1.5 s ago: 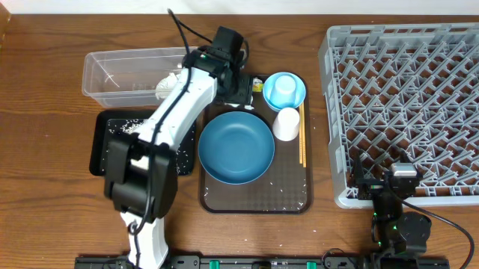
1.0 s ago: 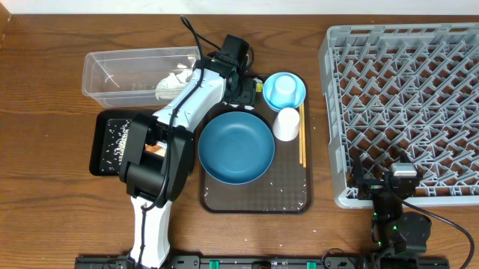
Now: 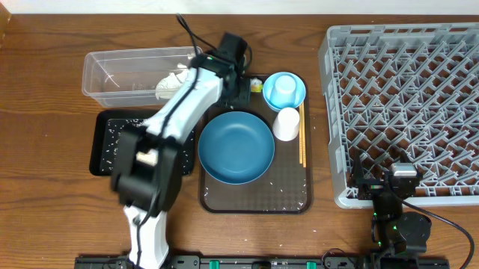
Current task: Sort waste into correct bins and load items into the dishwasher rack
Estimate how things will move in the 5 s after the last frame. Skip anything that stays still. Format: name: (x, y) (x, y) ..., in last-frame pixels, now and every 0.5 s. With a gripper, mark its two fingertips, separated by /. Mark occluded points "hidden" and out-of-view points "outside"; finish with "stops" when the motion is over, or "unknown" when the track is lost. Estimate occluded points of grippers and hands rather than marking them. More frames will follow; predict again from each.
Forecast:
robot's left gripper: (237, 96)/(237, 96) (212, 55)/(213, 54) (157, 69)/(174, 62) (206, 76)/(225, 71) (219, 79)/(238, 68) (238, 95)/(250, 78) (245, 96)/(255, 79) stops

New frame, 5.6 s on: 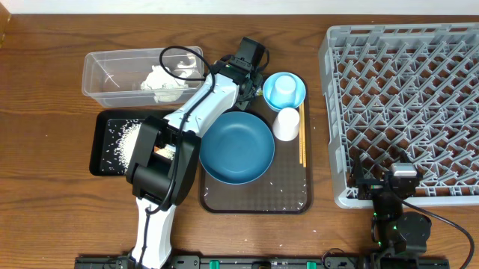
yellow and silver wrapper: (239, 87) hidden hidden (238, 81) (238, 69) (198, 31) hidden (177, 72) stops
robot's left gripper: (244, 96)/(250, 83) (243, 92)/(247, 85) (250, 99)/(257, 86) (249, 99)/(251, 94) (255, 82)/(255, 81) (211, 60)/(212, 60) (152, 76)/(160, 63) (146, 100)/(158, 85) (105, 139)/(124, 113) (90, 171)/(117, 135) (77, 174)/(105, 135)

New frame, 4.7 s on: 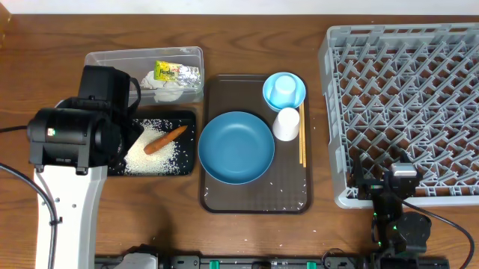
pale pink cup: (286, 124) (286, 124) (286, 124) (286, 124) (286, 124) (286, 124) (286, 124) (286, 124) (286, 124) (287, 125) (348, 89)
robot's left gripper: (89, 172)/(118, 135) (57, 184)/(79, 142) (43, 193)/(61, 150) stops
robot's right gripper: (357, 152)/(400, 152) (357, 152)/(400, 152) (340, 156)/(376, 149) (321, 183)/(328, 164) (327, 154)/(346, 151) (296, 113)/(337, 114) (278, 112)/(315, 112) (273, 121)/(308, 120) (273, 121)/(302, 121) (279, 120)/(298, 120) (309, 74)/(332, 78)

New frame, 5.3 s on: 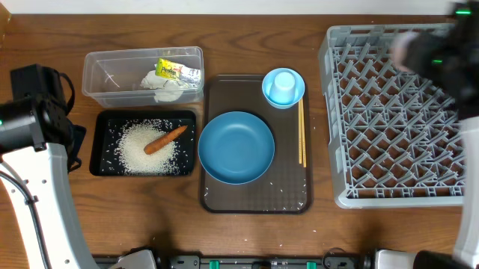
pale pink cup: (408, 52) (465, 83) (462, 106) (457, 115) hidden (457, 117) stops
large dark blue plate: (237, 147) (237, 147) (237, 147) (237, 147) (237, 147) (237, 147) (237, 147) (234, 151) (255, 112) (385, 49) hidden
robot's right gripper: (412, 45)/(437, 57) outside (477, 83)/outside (460, 75)/outside (313, 78)/(351, 82) (268, 128)/(294, 128) (260, 150)/(281, 149) (271, 154)/(271, 154) (287, 121)/(287, 121) (440, 68)/(440, 68) outside

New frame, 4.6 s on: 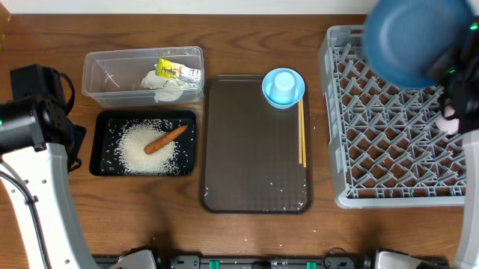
large dark blue plate: (419, 36) hidden hidden hidden hidden (464, 57) (418, 72) stops
light blue cup: (283, 86) (283, 86) (283, 86) (283, 86) (283, 86) (283, 86) (283, 86) (283, 86) (283, 86) (291, 82) (332, 65)
robot's right gripper: (465, 61)/(465, 61) outside outside outside outside (441, 51)/(473, 50) (404, 20)/(437, 30) (305, 47)/(341, 45) (261, 77)/(296, 74) (266, 81)/(297, 81) (274, 83)/(294, 83)

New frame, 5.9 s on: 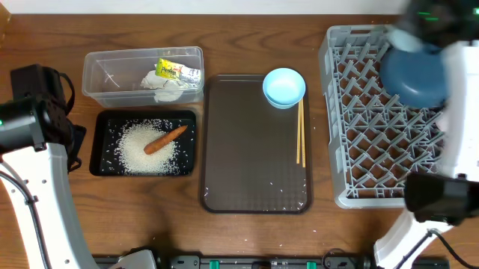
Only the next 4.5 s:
light blue cup: (406, 34) hidden (478, 141) (477, 144) stops
small light blue bowl: (284, 88) (284, 88) (284, 88) (284, 88) (284, 88) (284, 88) (284, 88) (284, 88) (294, 80) (304, 72)
robot's right gripper: (418, 17)/(443, 29) outside outside outside (447, 23)/(477, 41) (295, 50)/(325, 48) (253, 82)/(278, 77) (258, 98)/(275, 94) (264, 96)/(264, 96) (285, 69)/(285, 69)

